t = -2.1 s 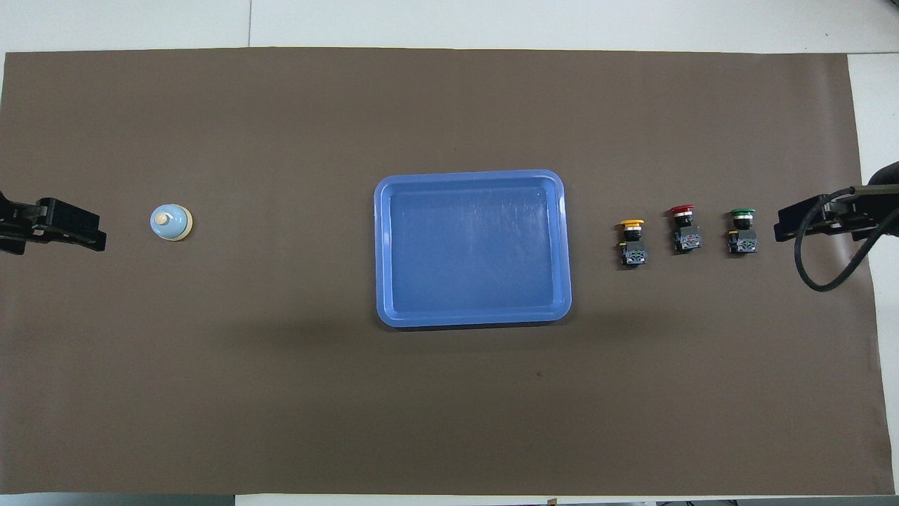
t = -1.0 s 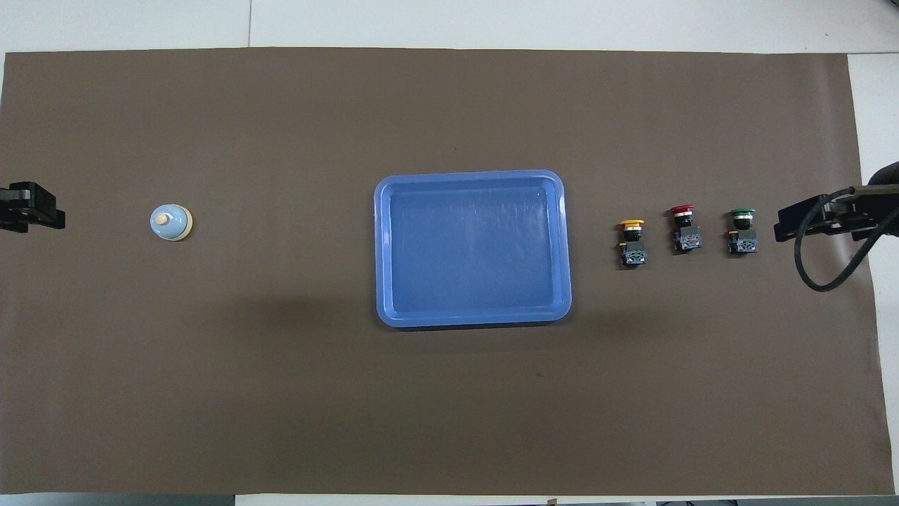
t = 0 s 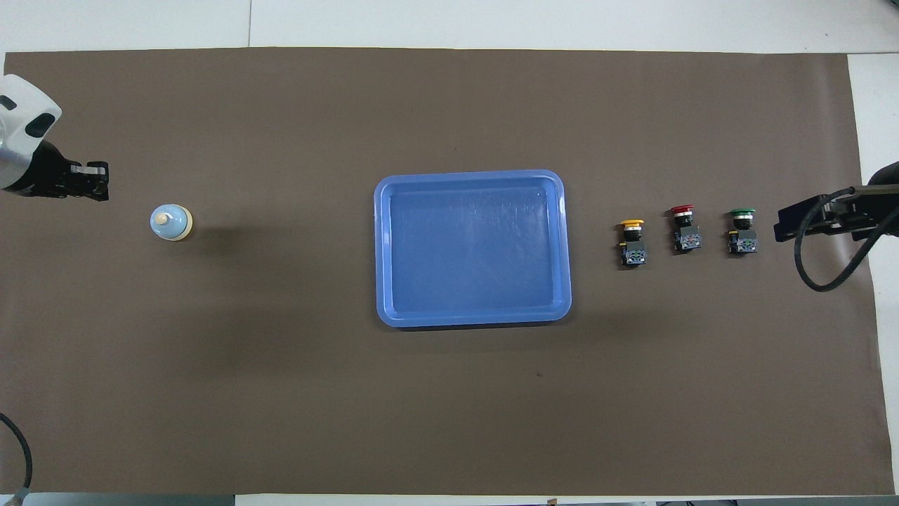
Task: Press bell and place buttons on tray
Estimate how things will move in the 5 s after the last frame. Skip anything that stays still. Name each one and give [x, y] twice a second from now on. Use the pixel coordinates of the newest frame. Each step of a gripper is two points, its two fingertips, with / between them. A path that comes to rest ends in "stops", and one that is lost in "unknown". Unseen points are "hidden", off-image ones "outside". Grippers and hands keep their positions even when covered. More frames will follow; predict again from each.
robot's left gripper: [97, 192]/[96, 192] [115, 197]/[114, 197] [141, 206]/[140, 206] [149, 208]/[149, 208] [101, 189]/[87, 190] [80, 234]/[4, 240] [72, 255]/outside [74, 247]/outside [90, 245]/[11, 248] stops
robot's right gripper: [857, 230]/[783, 231] [857, 230]/[783, 231] [857, 230]/[783, 231] [857, 230]/[783, 231] [857, 230]/[783, 231] [857, 230]/[783, 231] [857, 230]/[783, 231] [857, 230]/[783, 231] [857, 230]/[783, 231] [866, 232]/[792, 232] [849, 203]/[781, 202]

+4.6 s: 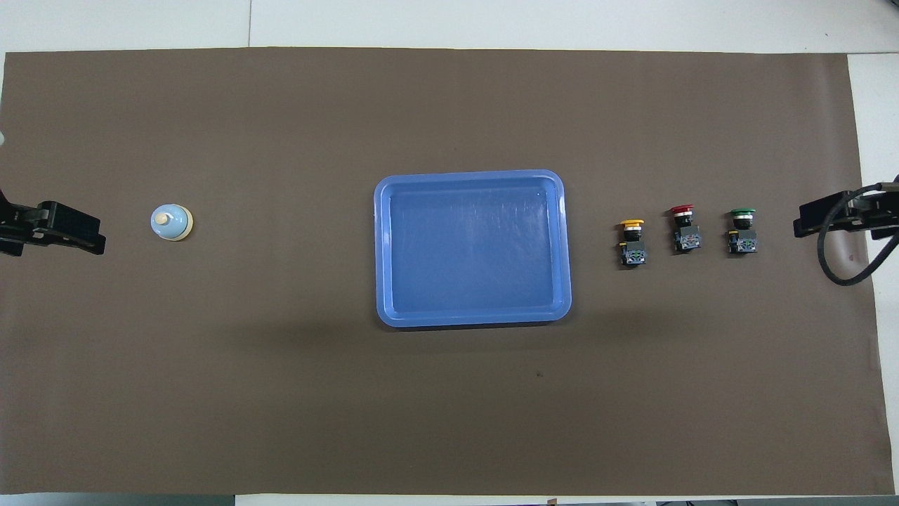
green push button: [743, 232] [743, 232] [743, 232] [743, 232] [740, 232] [688, 216] [560, 219] [516, 229] hidden hidden [537, 249]
robot's right gripper: [877, 229]/[803, 227] [840, 190]/[776, 189] [816, 187]/[760, 188] [785, 217]/[734, 216] [764, 228]/[722, 227] [743, 215]/[721, 215] [568, 228]/[546, 223] [526, 245]/[505, 240] [534, 242]/[513, 247] [571, 240]/[529, 245] [702, 201]/[649, 200]

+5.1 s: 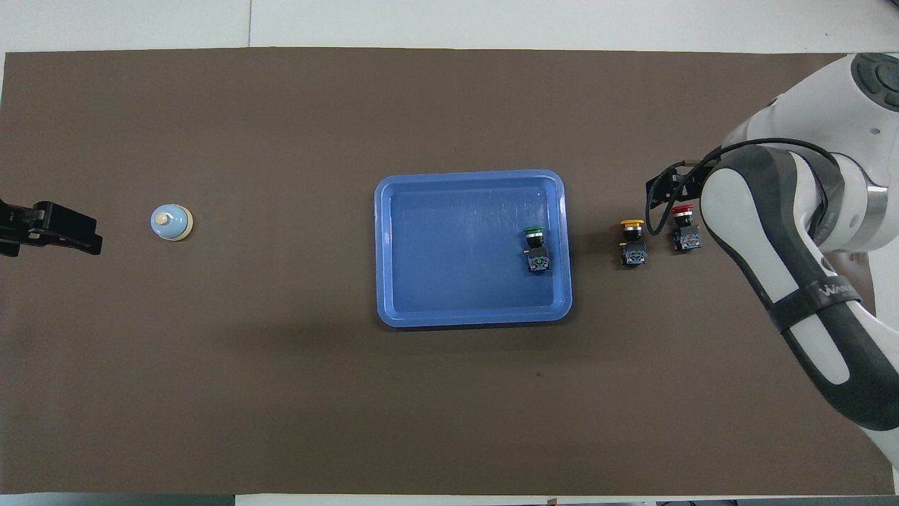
red push button: [685, 229] [685, 229] [685, 229] [687, 226] [602, 209] [535, 221] [491, 229] hidden hidden [492, 238] [492, 238]
robot's right gripper: [714, 203]/[662, 203] [725, 224]/[677, 226] [712, 231]/[670, 234] [698, 231]/[678, 232] [639, 213]/[616, 211] [558, 233]/[535, 229] [506, 237]/[485, 233] [501, 244]/[480, 240] [510, 249]/[477, 243] [581, 220]/[530, 213] [649, 217]/[599, 216]

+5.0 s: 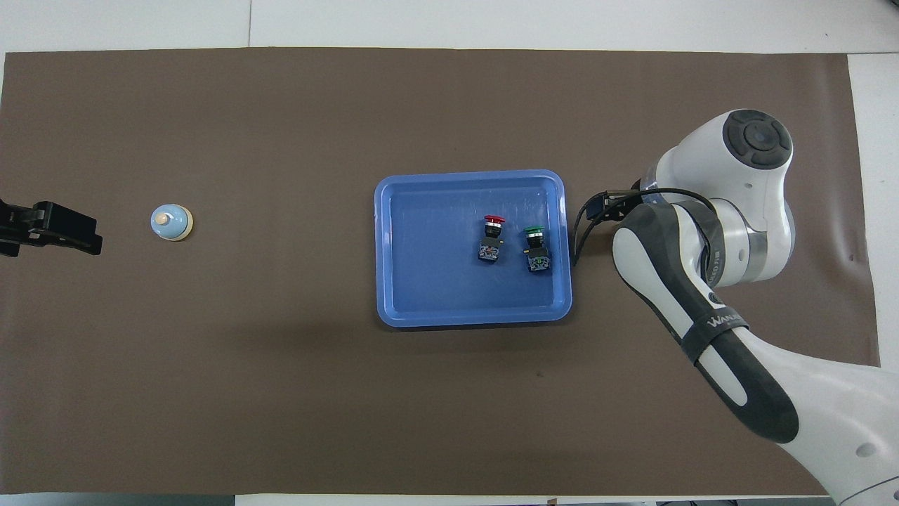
yellow push button: hidden [632, 243] [632, 243] [632, 243] [632, 243] [632, 243] [632, 243] hidden hidden [629, 216] hidden
robot's right gripper: [652, 218]/[601, 217] [662, 225]/[613, 221] [658, 231]/[609, 227] [653, 228]/[605, 225] [653, 226]/[604, 223] [651, 223]/[603, 219] [652, 226]/[605, 222] [650, 236]/[603, 233] [634, 236]/[617, 234] [639, 204]/[621, 202] [535, 195]/[516, 191]

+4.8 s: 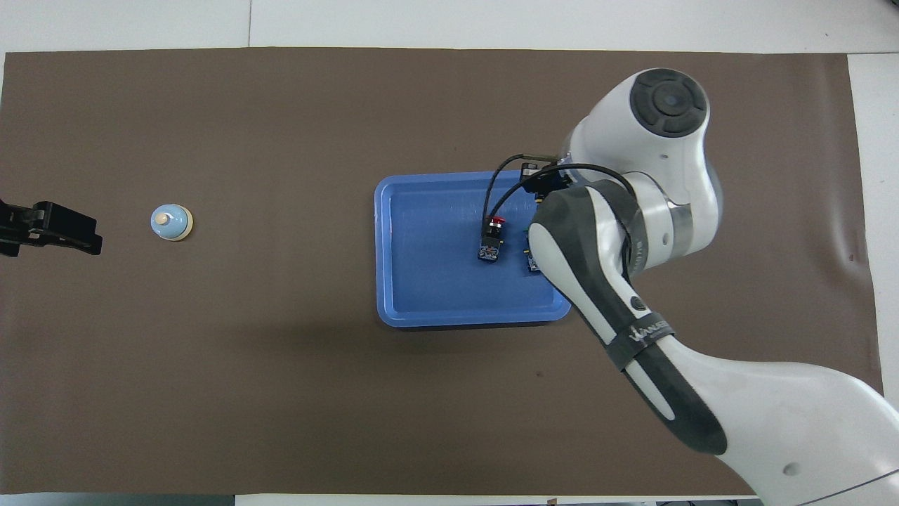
robot's right gripper: [578, 194]/[559, 191] [470, 198]/[452, 194] [464, 205]/[443, 201] [502, 191]/[451, 179] [634, 150]/[571, 144] [756, 181]/[684, 182] [783, 212]/[710, 212] [803, 208]/[731, 214] [817, 207]/[742, 214] [823, 210]/[748, 216] [831, 212]/[755, 215]

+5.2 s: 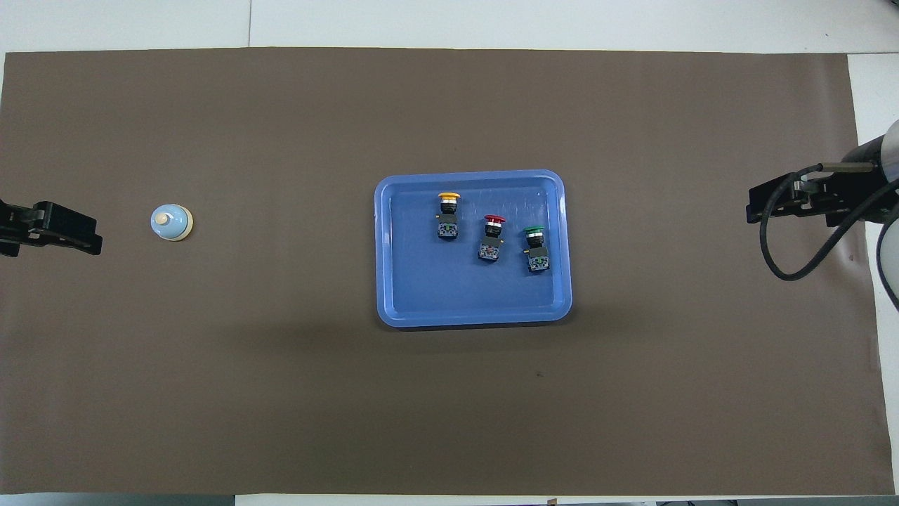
robot's left gripper: [89, 244]/[11, 248] [89, 244]/[11, 248] [89, 244]/[11, 248] [89, 244]/[11, 248] [86, 230]/[10, 240] [98, 221]/[90, 222] [136, 205]/[135, 205] [141, 210]/[141, 210] [155, 213]/[155, 213] [127, 205]/[125, 205] [87, 220]/[28, 225]

